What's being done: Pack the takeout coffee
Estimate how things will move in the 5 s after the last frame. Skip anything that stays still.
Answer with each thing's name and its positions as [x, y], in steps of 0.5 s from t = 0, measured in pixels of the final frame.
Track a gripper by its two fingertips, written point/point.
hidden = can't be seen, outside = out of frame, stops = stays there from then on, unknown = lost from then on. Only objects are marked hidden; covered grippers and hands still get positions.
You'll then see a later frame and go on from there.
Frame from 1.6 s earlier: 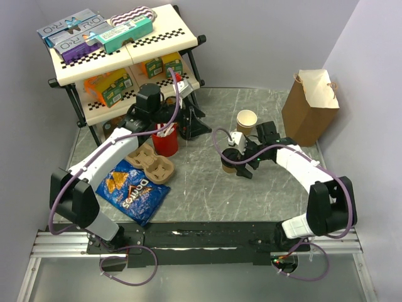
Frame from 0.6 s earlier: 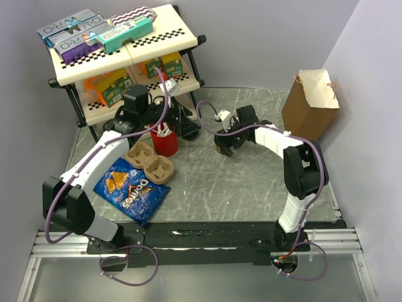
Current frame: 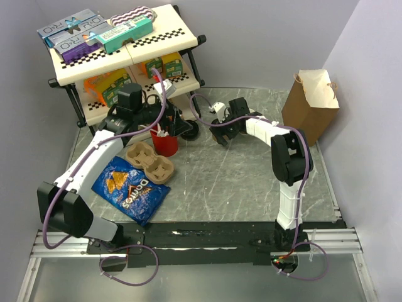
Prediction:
robot's left gripper: [182, 113]/[192, 126] [169, 112]/[181, 128] [149, 122]/[163, 137] [146, 144]/[157, 160] [145, 154]/[141, 169] [146, 150]/[139, 160] [155, 153]/[148, 161] [154, 155]/[148, 162] [153, 156]/[147, 163] [152, 159]/[146, 166] [152, 160]/[147, 165]
robot's right gripper: [218, 142]/[229, 130] [218, 137]/[229, 124] [217, 138]/[227, 125] [220, 135]/[231, 121] [225, 159]/[234, 143] [235, 186]/[241, 169] [234, 181]/[242, 166] [234, 181]/[241, 166] [233, 179]/[240, 164] stops

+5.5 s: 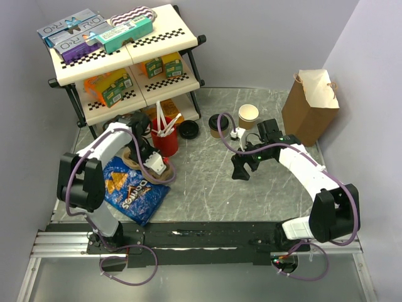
cardboard cup carrier: [147, 164] [142, 160] [143, 163] [143, 173] [155, 156] [160, 165] [172, 170] stops
cardboard cup carrier: [148, 165] [143, 162] [143, 165] [143, 175] [156, 157] [161, 166] [173, 171] stops
robot's left gripper: [149, 160]/[144, 165] [144, 157]/[142, 163] [144, 154]/[141, 161] [143, 166]/[141, 173] [153, 158]/[152, 165] [162, 160]/[162, 167] [170, 166]/[172, 171] stops
robot's right gripper: [232, 177]/[239, 163] [231, 173]/[238, 159] [229, 172]/[236, 158] [226, 167]/[235, 155] [224, 164]/[233, 154] [212, 151]/[221, 145] [197, 152]/[204, 151] stops

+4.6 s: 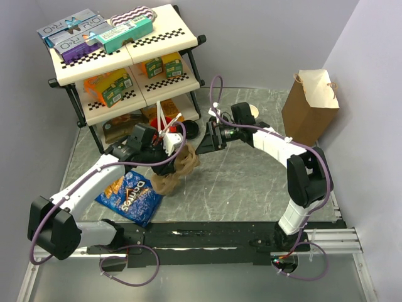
cardboard cup carrier: [175, 168] [173, 168] [171, 167] [170, 167] [164, 146] [154, 118] [144, 111] [134, 105] [137, 105] [145, 102] [149, 98]
cardboard cup carrier: [176, 170] [174, 170] [173, 170] [180, 180] [181, 184] [179, 184] [174, 178] [168, 172] [165, 173] stops
blue Doritos bag: [128, 194] [128, 194] [128, 194] [129, 194] [127, 194] [125, 192] [121, 191] [116, 191] stops
robot's left gripper: [171, 166]/[175, 171] [169, 163]/[173, 168] [169, 164]/[172, 168] [169, 164]/[173, 169] [165, 150]/[168, 155] [144, 111]/[150, 115] [131, 104]/[138, 109] [132, 104]/[139, 108] [134, 105]/[141, 109] [142, 107]/[148, 112] [144, 96]/[150, 101]
robot's right gripper: [195, 152]/[202, 152] [195, 153]/[202, 152] [195, 155]/[203, 155] [192, 162]/[201, 159] [207, 173]/[211, 157] [192, 190]/[185, 169] [183, 188]/[176, 168] [168, 178]/[167, 158] [159, 179]/[163, 159] [181, 175]/[186, 157] [204, 176]/[205, 171]

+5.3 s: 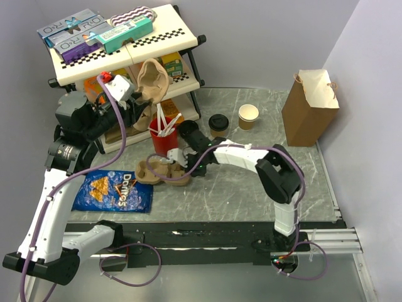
cardboard cup carrier: [148, 95] [149, 96] [184, 118] [196, 135] [195, 140] [195, 140] [195, 140] [195, 140] [194, 145] [188, 160] [179, 174]
cardboard cup carrier: [163, 172] [149, 171] stops
brown paper bag: [310, 108] [310, 108] [310, 108] [310, 108] [310, 108] [310, 108] [310, 109] [300, 120] [279, 139] [254, 156] [242, 161]
robot's left gripper: [143, 95]/[149, 100] [144, 96]/[150, 101] [176, 114]/[179, 121] [193, 132]/[194, 139] [192, 138]/[193, 146] [193, 137]/[194, 145] [193, 137]/[194, 145] [193, 137]/[194, 145] [193, 141]/[194, 148] [186, 157]/[187, 164] [177, 173]/[178, 180]
robot's right gripper: [193, 176]/[193, 176] [180, 175]/[180, 175] [234, 145]/[238, 139] [277, 99]/[292, 94] [299, 95]/[315, 91] [299, 106]/[313, 102] [304, 107]/[311, 106] [303, 121]/[303, 121] [288, 152]/[288, 152] [265, 173]/[265, 173] [262, 169]/[268, 155]

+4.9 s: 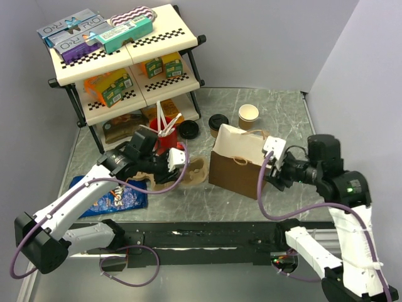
cardboard cup carrier: [180, 174] [178, 176] [178, 175] [179, 174] [181, 167] [201, 151] [223, 153] [226, 161] [233, 165] [239, 165] [241, 165]
robot's left gripper: [179, 172]/[179, 179] [177, 174]/[177, 180] [177, 174]/[178, 180] [177, 173]/[178, 180] [175, 164]/[176, 172] [190, 140]/[192, 149] [220, 151]/[220, 160] [226, 154]/[226, 163] [227, 161]/[226, 170] [236, 160]/[235, 168] [239, 158]/[236, 166]
robot's right gripper: [261, 176]/[267, 163] [262, 141]/[271, 129] [258, 144]/[266, 134] [259, 142]/[261, 139] [268, 141]/[268, 141] [264, 151]/[264, 151] [263, 151]/[263, 151] [261, 150]/[261, 150] stops

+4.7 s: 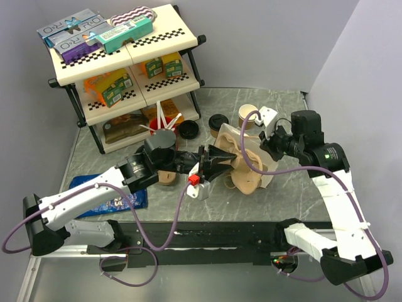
brown paper bag: [245, 157] [244, 158] [244, 160] [244, 162] [243, 164] [242, 162] [240, 161] [239, 162] [238, 162] [238, 166] [239, 169]
robot's right gripper: [261, 146]/[261, 146] [259, 148]/[259, 148] [260, 150]/[260, 150] [260, 152]/[260, 152] [258, 154]/[258, 154] [257, 154]/[257, 154] [256, 154]/[256, 154] [255, 155]/[255, 155] [254, 159]/[254, 159] [254, 171]/[254, 171] [255, 174]/[255, 174]

